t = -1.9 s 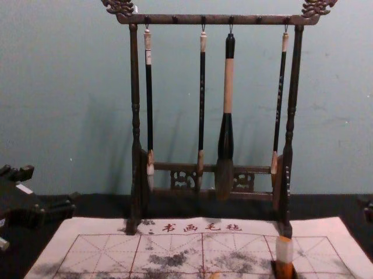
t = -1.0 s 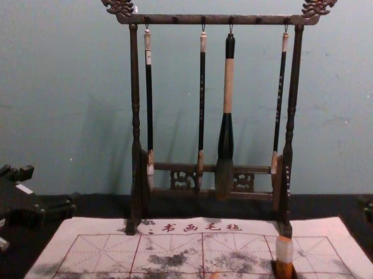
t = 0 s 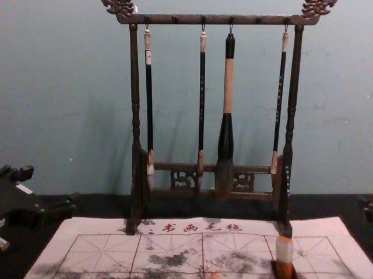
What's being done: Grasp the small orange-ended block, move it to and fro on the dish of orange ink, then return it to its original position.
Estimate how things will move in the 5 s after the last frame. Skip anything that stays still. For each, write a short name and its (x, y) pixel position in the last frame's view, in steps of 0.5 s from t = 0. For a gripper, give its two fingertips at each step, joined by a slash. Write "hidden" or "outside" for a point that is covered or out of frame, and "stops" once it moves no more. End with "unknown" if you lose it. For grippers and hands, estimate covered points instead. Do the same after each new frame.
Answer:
orange-ended block: (284, 263) (284, 263) (284, 263) (284, 263) (284, 263) (284, 263) (284, 263) (284, 263) (284, 263) (284, 259) (286, 218)
robot's right gripper: (362, 200)/outside (356, 208)/outside (322, 249)/(359, 222) (278, 254)/(314, 229) (262, 254)/(297, 229) (261, 255)/(297, 229) (264, 251)/(292, 231) (274, 245)/(285, 237) (278, 243)/(284, 239) (280, 236)/(285, 232) (289, 199)/(295, 197)

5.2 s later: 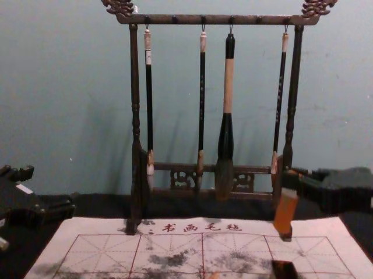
orange-ended block: (287, 202) (238, 205) (211, 247) (205, 264) (201, 264) (202, 267) (204, 269) (206, 270) (210, 272) (206, 275) (196, 278)
robot's right gripper: (288, 176)/(293, 173) (236, 180)/(240, 176) (204, 226)/(208, 221) (199, 243)/(202, 238) (195, 241)/(198, 237) (196, 244)/(200, 240) (197, 246)/(201, 242) (201, 247)/(205, 243) (206, 250)/(210, 245) (199, 255)/(203, 250) (189, 261)/(192, 255)

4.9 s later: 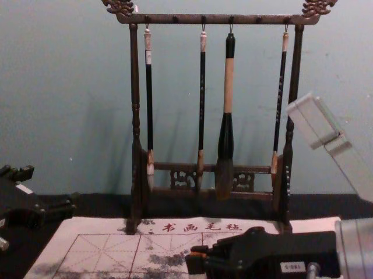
orange-ended block: (198, 278) (188, 278) (185, 274) (189, 269) (202, 266) (212, 270) (214, 275) (202, 278) (189, 276) (189, 273) (197, 270)
robot's right gripper: (191, 260)/(194, 255) (182, 260)/(186, 255) (178, 252)/(183, 248) (184, 246)/(188, 242) (197, 243)/(201, 239) (207, 248)/(210, 243) (208, 255)/(212, 250) (195, 263)/(198, 258) (182, 257)/(186, 252) (183, 252)/(187, 248) (192, 247)/(196, 242)

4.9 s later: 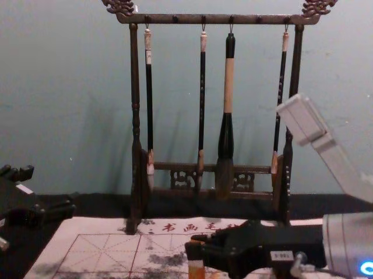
orange-ended block: (196, 270) (203, 271) (210, 272) (211, 275) (203, 278) (192, 277) (186, 275) (189, 271) (197, 268) (208, 260) (242, 229)
robot's right gripper: (190, 248)/(194, 243) (204, 243)/(207, 239) (208, 248)/(212, 244) (205, 254)/(209, 249) (197, 260)/(201, 254) (186, 261)/(190, 256) (178, 252)/(182, 247) (183, 249)/(187, 244) (192, 245)/(196, 241) (197, 241)/(201, 237) (216, 204)/(220, 201)

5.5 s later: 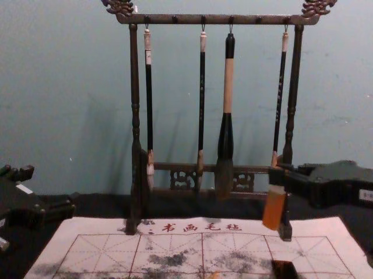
orange-ended block: (276, 198) (295, 219) (293, 231) (291, 236) (290, 241) (291, 247) (292, 252) (290, 257) (287, 261) (286, 265) (286, 265)
robot's right gripper: (274, 173)/(279, 170) (293, 192)/(299, 189) (292, 205)/(298, 202) (287, 211)/(293, 209) (289, 214)/(295, 211) (291, 220)/(297, 217) (292, 226)/(298, 224) (284, 232)/(290, 230) (282, 239)/(288, 236) (284, 243)/(290, 240) (280, 243)/(291, 238)

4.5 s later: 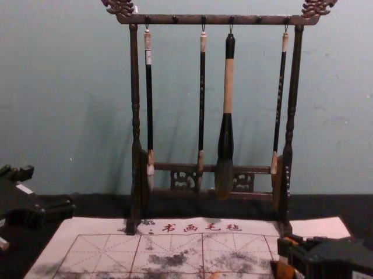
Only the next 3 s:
robot's right gripper: (284, 243)/(290, 240) (280, 243)/(291, 238) (268, 246)/(300, 234) (265, 240)/(307, 224) (317, 211)/(363, 197) (324, 243)/(370, 226) (324, 240)/(370, 224)

